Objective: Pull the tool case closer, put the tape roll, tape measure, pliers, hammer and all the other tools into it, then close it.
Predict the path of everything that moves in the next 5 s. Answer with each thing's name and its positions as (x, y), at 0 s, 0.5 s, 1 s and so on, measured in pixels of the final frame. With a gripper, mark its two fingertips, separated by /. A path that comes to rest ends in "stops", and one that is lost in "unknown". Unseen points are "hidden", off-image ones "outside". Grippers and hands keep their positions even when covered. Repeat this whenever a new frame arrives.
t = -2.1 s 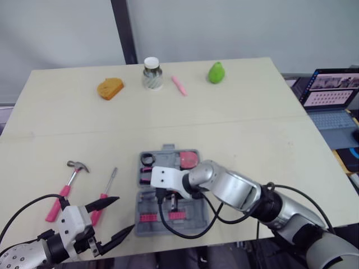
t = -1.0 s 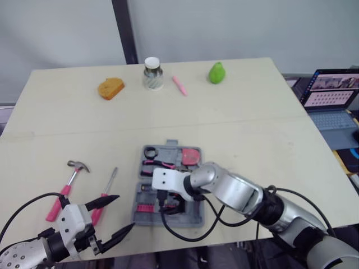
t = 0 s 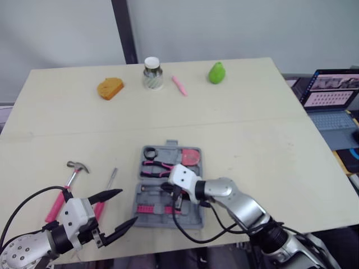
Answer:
left gripper: (123, 190)/(138, 216) (123, 189)/(139, 216) (124, 189)/(139, 215) (124, 187)/(139, 214) (123, 186)/(138, 212) (123, 185)/(138, 211) (123, 185)/(138, 211) (126, 181)/(140, 207) (128, 177)/(142, 202) (129, 180)/(142, 205) (130, 186)/(142, 211)
right gripper: (160, 185)/(161, 188) (160, 186)/(161, 189) (161, 187)/(162, 190) (162, 188)/(163, 191) (163, 190)/(163, 193) (163, 191)/(164, 194) (164, 191)/(164, 194) (163, 191)/(164, 194) (164, 182)/(165, 186) (167, 178)/(167, 181) (165, 189)/(165, 192)

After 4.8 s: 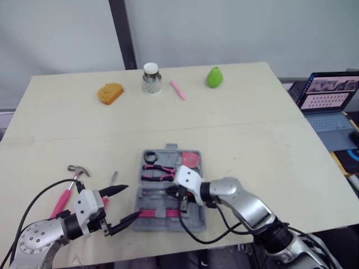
left gripper: (129, 186)/(141, 211) (131, 186)/(143, 211) (132, 184)/(145, 210) (132, 185)/(145, 210) (132, 186)/(145, 211) (132, 185)/(145, 211) (131, 180)/(144, 205) (129, 174)/(143, 197) (102, 174)/(118, 193) (38, 181)/(59, 192) (17, 191)/(40, 201)
right gripper: (165, 189)/(165, 192) (165, 188)/(165, 191) (162, 188)/(163, 191) (161, 190)/(162, 193) (161, 191)/(161, 194) (162, 192)/(163, 194) (166, 184)/(167, 187) (170, 174)/(171, 177) (203, 172)/(200, 177) (281, 181)/(267, 192) (287, 176)/(273, 189)

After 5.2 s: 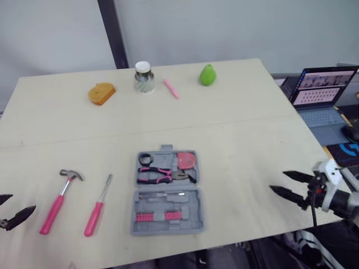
grey tool case: (168, 192) (168, 192) (168, 191) (168, 191) (168, 191) (169, 191) (170, 191) (168, 191) (170, 190) (173, 189) (174, 189)
pink-handled hammer: (60, 201) (60, 200) (60, 199) (61, 198) (61, 196) (62, 193) (71, 186) (114, 189) (139, 194) (157, 198) (169, 202)
pink-handled screwdriver: (99, 205) (99, 205) (100, 204) (100, 203) (101, 203) (101, 202) (102, 201) (100, 203) (102, 201) (105, 198) (107, 197)
left gripper: (13, 195)/(36, 206) (32, 188)/(51, 197) (52, 181)/(67, 188) (71, 174)/(82, 179) (73, 172)/(80, 176) (75, 171)/(78, 174) (89, 166)/(92, 169) (142, 178)/(142, 186) (167, 187)/(166, 195) (183, 194)/(184, 200) (194, 199)/(195, 204)
right gripper: (283, 172)/(269, 186) (248, 162)/(237, 180) (214, 151)/(206, 174) (179, 141)/(174, 168) (179, 142)/(174, 170) (179, 144)/(174, 171) (185, 147)/(181, 176) (200, 160)/(197, 189) (204, 166)/(201, 195) (206, 169)/(202, 198) (207, 171)/(203, 200)

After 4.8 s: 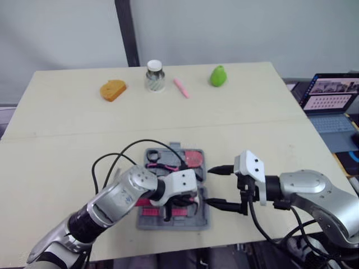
left gripper: (194, 199)/(194, 204) (195, 200)/(196, 204) (195, 203)/(195, 207) (196, 204)/(196, 208) (197, 203)/(197, 207) (199, 200)/(198, 211) (188, 190)/(188, 208) (169, 177)/(171, 198) (173, 194)/(173, 198) (175, 200)/(175, 203) (176, 198)/(176, 202)
right gripper: (207, 171)/(203, 200) (208, 170)/(203, 199) (208, 170)/(203, 199) (207, 171)/(202, 199) (207, 171)/(201, 200) (207, 171)/(200, 200) (208, 168)/(201, 197) (211, 163)/(204, 191) (213, 160)/(205, 187) (213, 163)/(205, 190) (212, 164)/(205, 191)

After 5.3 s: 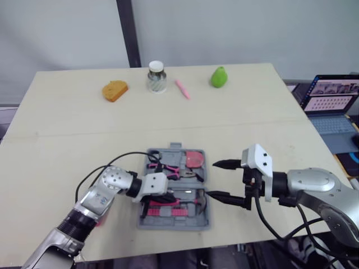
left gripper: (176, 198)/(176, 202) (178, 201)/(178, 205) (179, 204)/(179, 208) (177, 201)/(177, 205) (98, 170)/(110, 187) (77, 173)/(92, 187) (70, 174)/(87, 187) (80, 170)/(96, 184) (85, 169)/(100, 182) (86, 170)/(102, 184) (86, 174)/(102, 186)
right gripper: (212, 165)/(205, 192) (212, 165)/(206, 193) (213, 166)/(206, 194) (219, 160)/(211, 188) (279, 167)/(265, 181) (287, 166)/(272, 178) (291, 167)/(275, 178) (289, 168)/(272, 180) (288, 168)/(271, 180) (288, 168)/(271, 179) (285, 164)/(268, 175)

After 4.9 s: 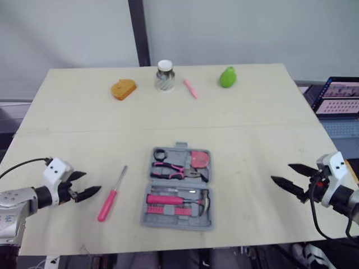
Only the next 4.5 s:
pink-handled screwdriver: (113, 194) (113, 194) (115, 193) (116, 192) (116, 192) (113, 191) (115, 190) (129, 189) (150, 201) (164, 214)
left gripper: (86, 173)/(102, 186) (89, 177)/(107, 187) (100, 188)/(121, 196) (104, 189)/(126, 196) (107, 188)/(126, 194) (108, 189)/(120, 192) (115, 187)/(121, 191) (130, 184)/(133, 193) (150, 196)/(150, 207) (165, 209)/(164, 219)
right gripper: (288, 165)/(270, 176) (267, 156)/(252, 172) (225, 144)/(218, 168) (221, 145)/(215, 170) (221, 147)/(215, 172) (220, 148)/(215, 173) (221, 150)/(215, 177) (223, 158)/(219, 186) (223, 170)/(219, 200) (221, 177)/(218, 207)

